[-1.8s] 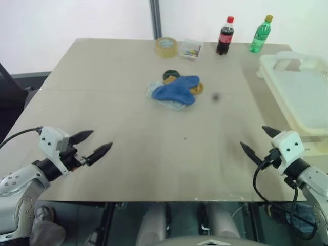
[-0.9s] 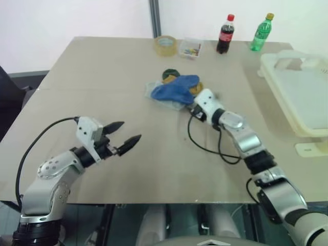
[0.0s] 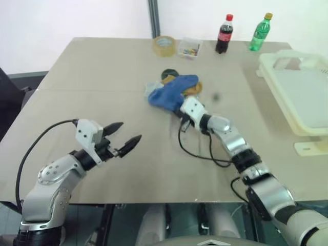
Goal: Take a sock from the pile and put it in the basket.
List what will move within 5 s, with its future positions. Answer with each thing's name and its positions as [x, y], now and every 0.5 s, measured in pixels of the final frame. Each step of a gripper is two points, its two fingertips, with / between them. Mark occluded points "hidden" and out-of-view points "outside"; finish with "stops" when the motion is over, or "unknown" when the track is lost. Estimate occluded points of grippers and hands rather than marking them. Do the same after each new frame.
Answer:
blue sock: [167, 100] [170, 146] [173, 144] [178, 156] [179, 160] stops
blue sock: [179, 86] [179, 86] [179, 86] [179, 86] [179, 86] [178, 85] [177, 85] [177, 85] [179, 85] [177, 87] [168, 99]
light grey sock: [165, 96] [165, 96] [165, 96] [165, 96] [165, 96] [164, 95] [162, 95] [163, 95] [166, 95] [164, 98] [156, 109]
left gripper: [124, 122]/[142, 135] [131, 132]/[147, 145] [147, 135]/[156, 147] [152, 149]/[153, 152] [151, 141]/[159, 151] [135, 129]/[144, 137] [123, 120]/[134, 126] [131, 109]/[144, 115] [154, 93]/[165, 100] [163, 94]/[167, 98] [154, 108]/[156, 110]
right gripper: [173, 111]/[176, 108] [187, 158]/[188, 143] [188, 145]/[194, 132] [198, 158]/[200, 154] [197, 146]/[204, 132] [176, 116]/[184, 106] [163, 98]/[170, 91] [174, 106]/[182, 95] [198, 121]/[214, 102] [208, 123]/[226, 105] [205, 126]/[222, 108]

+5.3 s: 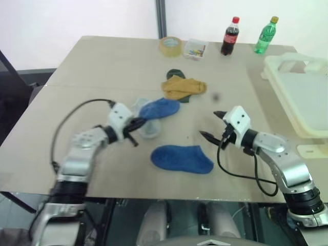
blue sock: [159, 109] [170, 91] [168, 91] [170, 92] [170, 110] [153, 127] [153, 126] [153, 126] [154, 126] [155, 126] [163, 133]
light grey sock: [147, 118] [167, 101] [166, 103] [165, 103] [159, 105] [152, 114] stops
mustard yellow sock: [183, 87] [187, 79] [186, 79] [186, 79] [185, 79] [182, 79] stops
dark green sock: [178, 86] [182, 78] [182, 78] [182, 78] [181, 78] [178, 77] stops
left gripper: [145, 119]/[147, 121] [169, 96]/[172, 99] [154, 97]/[163, 102] [163, 98]/[165, 100] [158, 117]/[160, 120] [130, 135]/[132, 139] [126, 133]/[131, 140] [130, 135]/[133, 141] [133, 136]/[135, 140] [135, 138]/[137, 140] [139, 142]/[140, 144]
right gripper: [199, 131]/[213, 112] [201, 129]/[216, 111] [204, 127]/[220, 109] [205, 127]/[220, 109] [202, 128]/[218, 111] [188, 132]/[201, 117] [168, 124]/[175, 118] [170, 123]/[174, 119] [171, 124]/[175, 119] [173, 125]/[176, 119] [183, 132]/[186, 128]

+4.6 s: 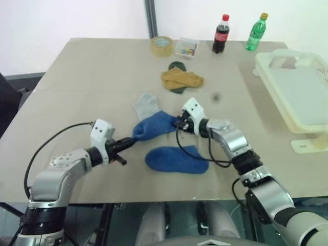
blue sock: [179, 160] [179, 160] [179, 160] [179, 160] [179, 160] [181, 161] [186, 160] [195, 161] [196, 163] [184, 162] [182, 164]
blue sock: [155, 126] [164, 135] [173, 145] [180, 153] [182, 158] [183, 158] [187, 157] [195, 159] [197, 162] [187, 161] [184, 162]
left gripper: [135, 138]/[137, 140] [140, 143]/[141, 145] [144, 147]/[145, 151] [147, 150]/[148, 158] [147, 148]/[150, 167] [151, 150]/[156, 168] [169, 146]/[175, 167] [192, 144]/[196, 167] [195, 146]/[198, 167] [177, 149]/[181, 172] [161, 159]/[166, 179]
right gripper: [172, 123]/[176, 118] [185, 134]/[188, 130] [199, 145]/[201, 142] [208, 155]/[212, 148] [213, 162]/[222, 148] [201, 161]/[204, 155] [196, 162]/[197, 159] [202, 163]/[203, 159] [207, 163]/[208, 159] [201, 161]/[201, 157] [189, 159]/[190, 155]

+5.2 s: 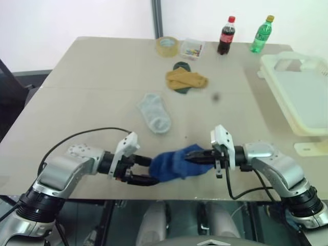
blue sock: [181, 165] [184, 166] [191, 164] [194, 166] [183, 167] [177, 160] [192, 140] [200, 135] [208, 134] [218, 138] [215, 137]
blue sock: [182, 162] [185, 164] [192, 162] [198, 163] [192, 163] [185, 155] [199, 139] [205, 135] [209, 134] [218, 137] [215, 136]
left gripper: [155, 162]/[159, 181] [161, 164]/[165, 184] [179, 156]/[184, 173] [199, 148]/[206, 161] [163, 154]/[170, 166] [154, 162]/[161, 175] [160, 152]/[170, 162] [182, 141]/[193, 149] [206, 135]/[217, 145] [224, 143]/[233, 153] [219, 141]/[230, 152]
right gripper: [184, 159]/[186, 155] [195, 162]/[196, 159] [198, 163]/[199, 160] [208, 165]/[208, 161] [207, 162]/[207, 158] [195, 153]/[196, 149] [210, 138]/[212, 135] [213, 134]/[215, 131] [214, 135]/[216, 131] [226, 139]/[228, 134] [216, 134]/[222, 128]

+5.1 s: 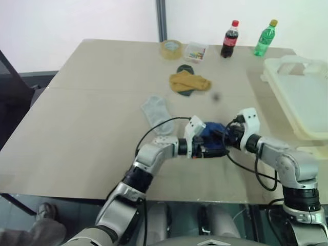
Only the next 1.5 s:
blue sock: [214, 136] [214, 136] [213, 133] [296, 55]
blue sock: [214, 135] [214, 135] [213, 132] [296, 54]
left gripper: [218, 140]/[229, 152] [189, 138]/[198, 152] [196, 125]/[206, 142] [218, 81]/[234, 98]
right gripper: [214, 133]/[220, 127] [213, 135]/[220, 129] [213, 132]/[218, 129] [297, 60]/[301, 56]

